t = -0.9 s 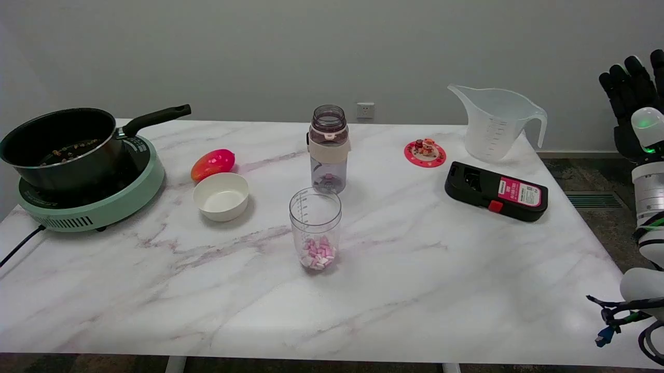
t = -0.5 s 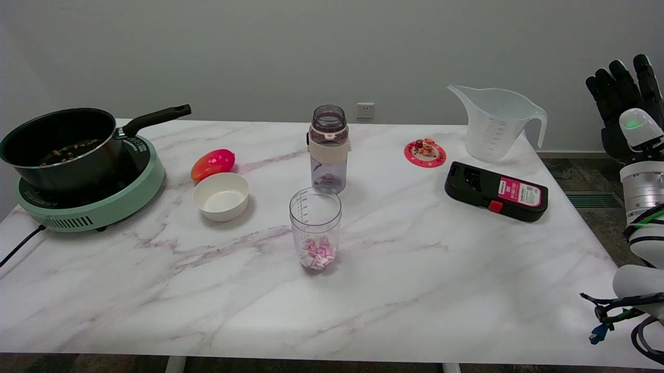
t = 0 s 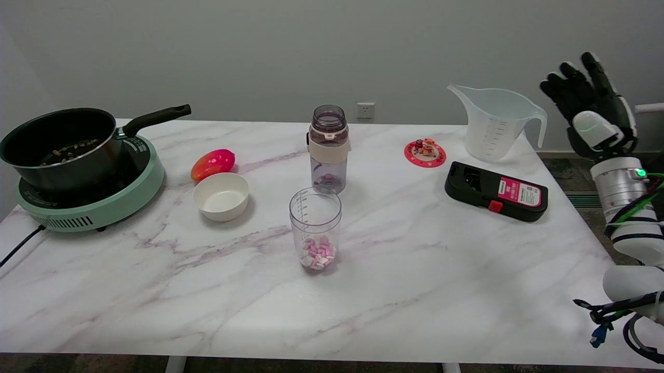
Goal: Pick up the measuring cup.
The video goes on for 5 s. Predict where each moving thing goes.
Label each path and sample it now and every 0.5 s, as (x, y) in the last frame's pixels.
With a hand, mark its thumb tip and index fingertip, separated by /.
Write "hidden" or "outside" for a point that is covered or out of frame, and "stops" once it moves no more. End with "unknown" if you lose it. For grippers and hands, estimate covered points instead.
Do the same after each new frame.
five-fingered robot hand: (578, 117)/(586, 54) (488, 143)/(488, 89) (446, 165)/(447, 117) (405, 188)/(405, 145) (380, 207)/(383, 160) (363, 225)/(369, 166) (343, 243)/(352, 172) (327, 259)/(339, 175) (319, 272)/(332, 171) (311, 270)/(326, 169) (304, 264)/(320, 168)

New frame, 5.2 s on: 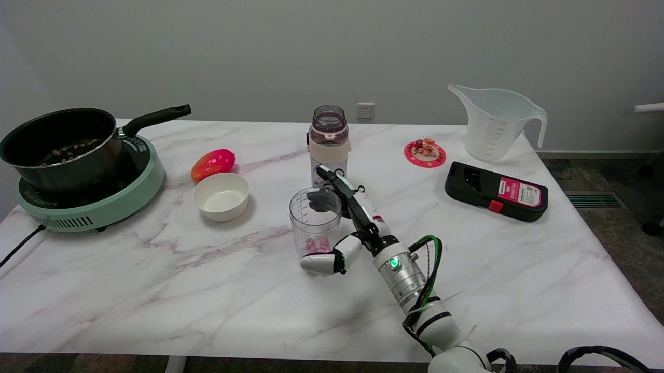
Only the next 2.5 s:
five-fingered robot hand: (302, 263)/(317, 168) (296, 260)/(310, 171) (292, 254)/(307, 171) (290, 247)/(304, 182) (288, 241)/(302, 193) (286, 237)/(300, 200)

